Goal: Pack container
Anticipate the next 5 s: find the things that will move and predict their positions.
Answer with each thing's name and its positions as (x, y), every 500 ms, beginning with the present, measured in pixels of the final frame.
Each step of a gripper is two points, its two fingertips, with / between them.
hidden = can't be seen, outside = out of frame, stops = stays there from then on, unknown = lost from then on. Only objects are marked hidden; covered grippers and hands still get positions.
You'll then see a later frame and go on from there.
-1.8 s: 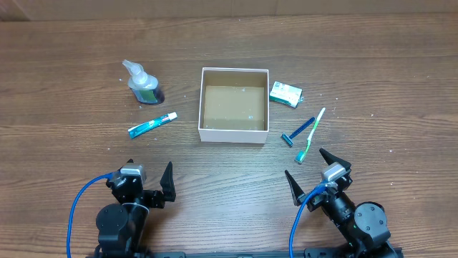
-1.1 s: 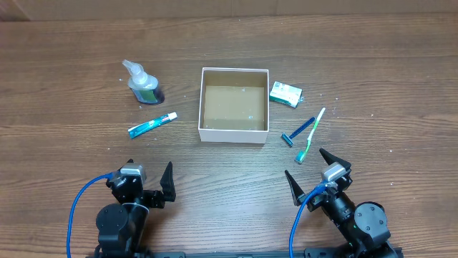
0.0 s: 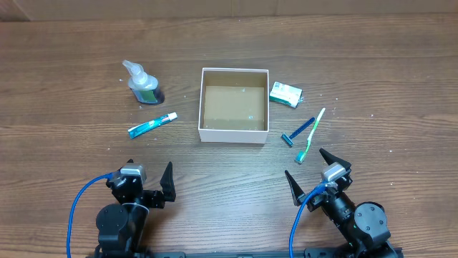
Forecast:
robot's right gripper: (287, 172)/(320, 151) (287, 172)/(320, 151) (296, 161)/(320, 157) (294, 156)/(315, 155) (289, 138)/(320, 138) (279, 107)/(315, 102) (319, 76)/(356, 62) (300, 93)/(326, 72) (290, 105)/(310, 82) (285, 107)/(302, 84) (277, 106)/(296, 84)

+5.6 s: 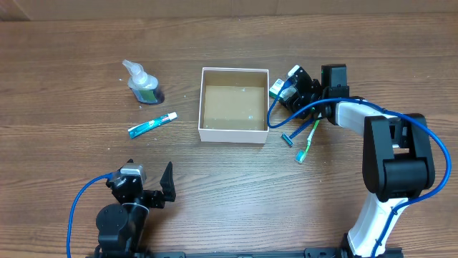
green and white soap packet: (285, 93) (285, 88) (296, 67) (299, 53) (291, 47) (279, 51) (276, 53) (274, 55) (266, 60) (256, 67) (245, 74)
robot's right gripper: (282, 101)/(294, 89) (282, 94)/(295, 84) (293, 73)/(308, 66) (297, 57)/(313, 48) (285, 60)/(300, 48) (274, 64)/(287, 51) (271, 66)/(284, 53) (270, 67)/(283, 54) (269, 70)/(280, 56) (267, 77)/(277, 60) (243, 84)/(250, 64)

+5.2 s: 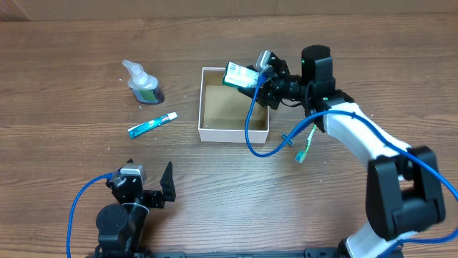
green and white soap packet: (241, 77) (241, 89) (240, 101) (239, 106) (238, 110) stops
robot's right gripper: (241, 88)/(248, 70) (240, 85)/(248, 68) (238, 85)/(251, 61) (272, 70)/(303, 56) (306, 98)/(336, 110) (297, 115)/(314, 130) (294, 121)/(306, 133) (293, 120)/(303, 130) (292, 125)/(302, 135) (295, 128)/(299, 132) (298, 129)/(299, 130)

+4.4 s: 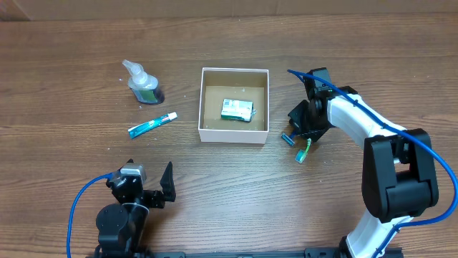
blue razor: (297, 130) (296, 130) (296, 112) (296, 71) (240, 94) hidden (227, 117) (221, 119) stops
robot's right gripper: (295, 127)/(299, 132) (298, 129)/(299, 130) (298, 109)/(299, 109) (294, 66)/(295, 67) (231, 96)/(232, 95) (234, 103)/(234, 102) (228, 113)/(240, 80) (243, 97)/(282, 79) (263, 118)/(305, 113) (280, 129)/(323, 124) (280, 134)/(321, 130)

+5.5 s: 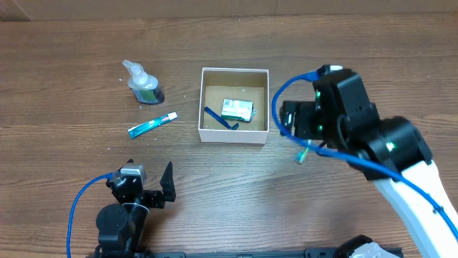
green and white toothbrush: (310, 136) (310, 136) (310, 136) (310, 136) (311, 137) (315, 138) (314, 123) (297, 71) (235, 72) (234, 110) (233, 119)
robot's right gripper: (285, 112)/(327, 113) (320, 96)/(355, 112) (314, 107)/(339, 121) (308, 127)/(326, 139) (310, 136)/(320, 143) (316, 140)/(317, 141) (318, 125)/(319, 125) (292, 61)/(293, 61) (240, 81)/(241, 80) (236, 106)/(239, 89) (235, 97)/(260, 71)

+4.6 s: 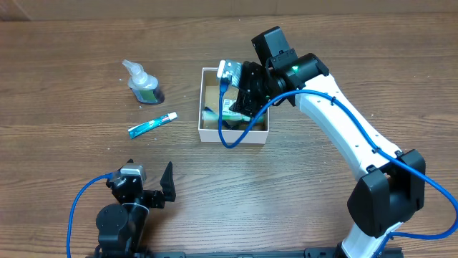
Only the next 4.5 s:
robot's left gripper: (134, 161)/(170, 164) (134, 161)/(170, 164) (134, 161)/(170, 164) (134, 161)/(170, 164) (134, 161)/(170, 164) (134, 161)/(170, 164) (131, 160)/(168, 161) (139, 154)/(174, 158) (134, 126)/(171, 122) (140, 121)/(174, 114)
robot's right gripper: (233, 110)/(240, 83) (245, 93)/(276, 71) (280, 115)/(320, 104) (300, 143)/(342, 132) (305, 150)/(347, 140) (304, 150)/(346, 140) (310, 155)/(353, 144) (315, 159)/(359, 148) stops

